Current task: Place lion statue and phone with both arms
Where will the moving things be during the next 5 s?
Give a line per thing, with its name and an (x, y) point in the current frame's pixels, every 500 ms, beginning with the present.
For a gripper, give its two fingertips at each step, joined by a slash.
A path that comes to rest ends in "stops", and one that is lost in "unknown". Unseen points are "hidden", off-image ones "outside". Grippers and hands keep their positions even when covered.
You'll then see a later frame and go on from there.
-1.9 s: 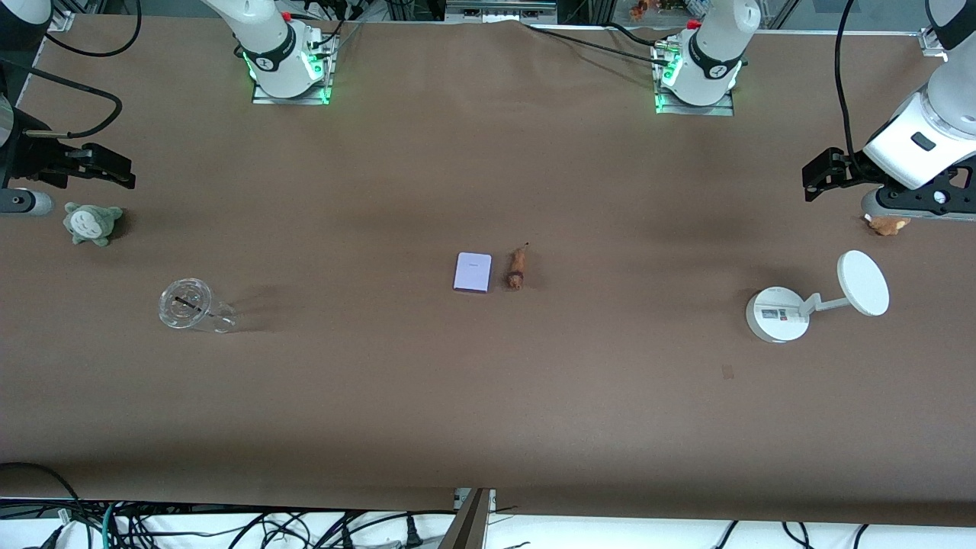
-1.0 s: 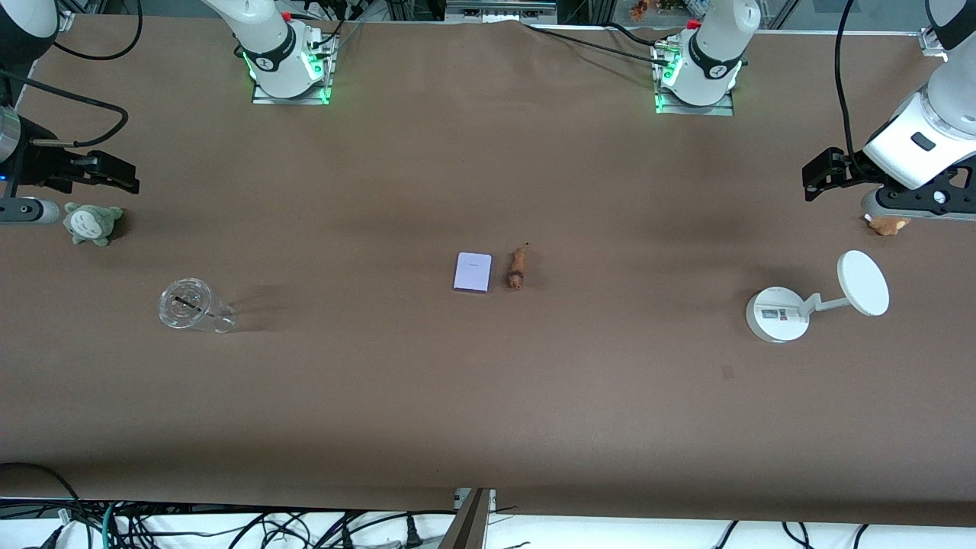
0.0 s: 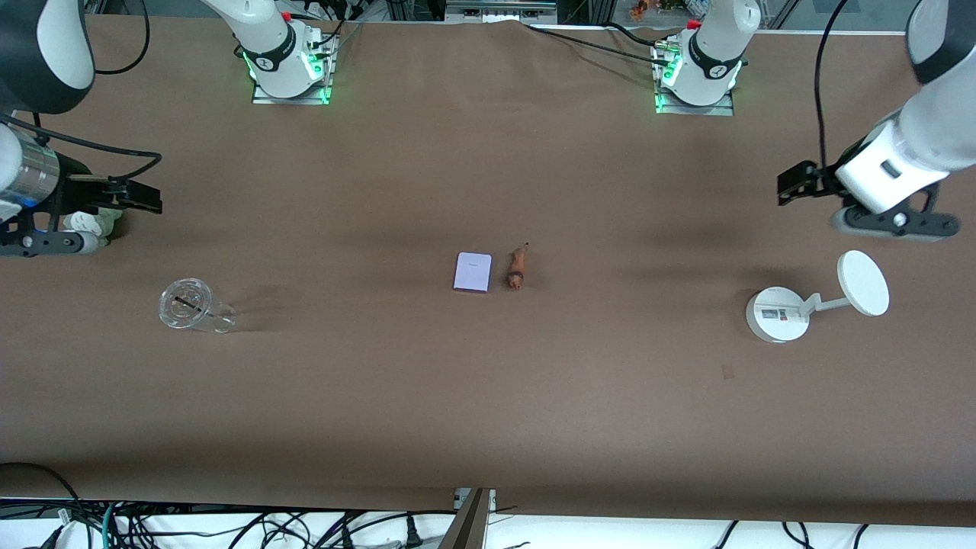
small brown lion statue: (517, 268) (517, 268) (517, 268) hidden hidden hidden hidden hidden hidden hidden (727, 305)
robot's left gripper: (782, 199)/(841, 205) (656, 213)/(705, 225) (560, 245)/(603, 259) (503, 254)/(543, 264) (503, 265)/(533, 274) (517, 264)/(531, 268) (582, 238)/(599, 241) (692, 277)/(710, 282) (703, 311)/(719, 316) (706, 310)/(721, 315) (720, 309)/(735, 314)
robot's right gripper: (100, 209)/(158, 208) (126, 228)/(183, 225) (168, 262)/(221, 260) (225, 280)/(275, 279) (277, 285)/(324, 285) (323, 285)/(368, 286) (382, 279)/(424, 284) (433, 263)/(472, 271) (457, 256)/(495, 264) (453, 263)/(490, 271) (455, 269)/(493, 276)

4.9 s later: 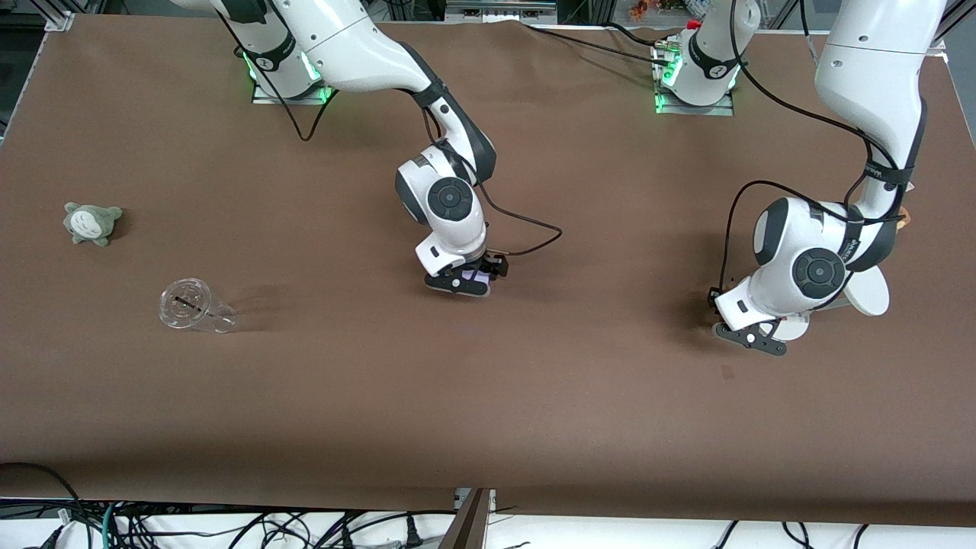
lavender folded phone: (473, 271) (470, 275) (452, 292) (355, 323) (304, 323) (293, 321) (285, 319) stops
robot's left gripper: (718, 310)/(733, 315) (716, 306)/(739, 313) (713, 299)/(755, 313) (747, 274)/(798, 289) (805, 225)/(869, 239) (820, 221)/(887, 234) (848, 201)/(916, 211) (835, 185)/(902, 198) (833, 185)/(898, 200) stops
robot's right gripper: (455, 269)/(493, 276) (455, 272)/(489, 277) (439, 290)/(473, 294) (337, 324)/(373, 323) (285, 325)/(319, 324) (271, 321)/(305, 320) (267, 319)/(301, 319) (262, 326)/(303, 325) (247, 336)/(293, 332) (168, 290)/(222, 288) (122, 234)/(177, 235)

